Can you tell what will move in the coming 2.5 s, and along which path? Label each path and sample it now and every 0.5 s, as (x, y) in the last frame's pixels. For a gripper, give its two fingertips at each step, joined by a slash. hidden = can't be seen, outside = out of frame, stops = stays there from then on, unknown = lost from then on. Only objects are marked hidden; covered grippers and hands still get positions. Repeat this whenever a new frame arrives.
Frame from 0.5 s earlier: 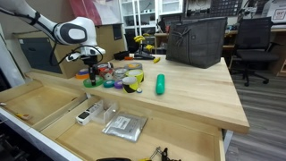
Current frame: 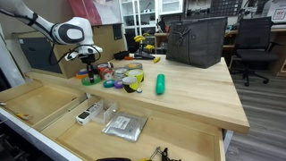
gripper: (93, 83)/(93, 81) (97, 80)/(96, 76) (94, 71)/(91, 67) (76, 67)/(72, 62) (58, 66)/(53, 63) (48, 59)/(43, 58)

